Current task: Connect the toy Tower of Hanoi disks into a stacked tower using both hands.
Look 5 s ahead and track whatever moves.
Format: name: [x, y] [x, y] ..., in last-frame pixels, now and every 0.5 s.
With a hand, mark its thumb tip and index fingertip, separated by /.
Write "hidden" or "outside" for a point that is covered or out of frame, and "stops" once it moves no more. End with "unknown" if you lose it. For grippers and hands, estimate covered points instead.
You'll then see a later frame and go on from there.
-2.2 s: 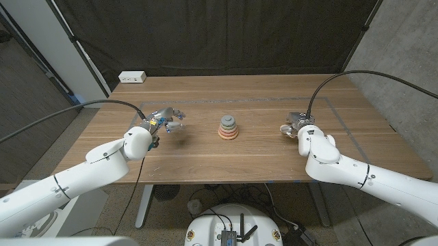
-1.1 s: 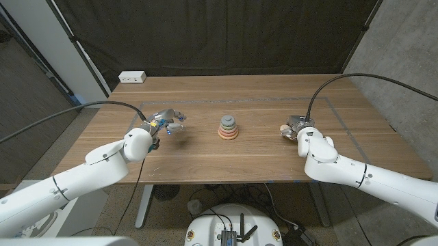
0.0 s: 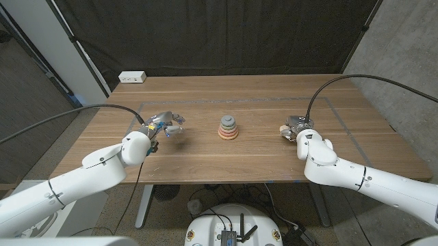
small peach disk: [285, 129] [284, 129] [283, 129] [282, 126] [282, 124] [282, 120] [281, 117] [276, 115] [271, 113] [265, 111] [259, 111]
right robot hand: [282, 132]/[287, 125] [282, 131]/[286, 125] [281, 131]/[286, 124] [280, 128]/[285, 122] [280, 126]/[285, 119] [280, 123]/[284, 115] [279, 120]/[283, 112] [276, 118]/[279, 110] [271, 116]/[272, 108] [266, 114]/[265, 106] [261, 115]/[259, 106]

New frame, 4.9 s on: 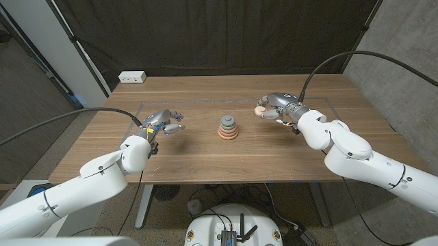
small peach disk: [260, 111] [256, 110] [251, 110] [246, 109] [240, 109] [235, 108] [231, 109] [227, 110] [226, 111] stops
right robot hand: [262, 115]/[260, 106] [258, 114]/[256, 105] [253, 114]/[251, 105] [248, 113]/[245, 104] [242, 113]/[240, 104] [237, 112]/[235, 103] [232, 113]/[230, 104] [229, 113]/[226, 105] [227, 114]/[226, 106] stops

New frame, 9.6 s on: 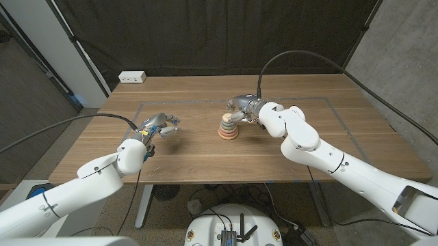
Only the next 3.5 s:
left robot hand: [177, 129]/[179, 121] [177, 128]/[179, 120] [177, 127]/[179, 118] [178, 125]/[179, 117] [181, 121]/[178, 112] [182, 119]/[178, 110] [182, 118]/[178, 109] [184, 122]/[181, 113]
right robot hand: [231, 119]/[229, 108] [234, 116]/[233, 106] [237, 114]/[237, 104] [244, 112]/[245, 102] [256, 112]/[256, 101] [265, 113]/[266, 101] [274, 114]/[275, 101] [281, 117]/[283, 103]

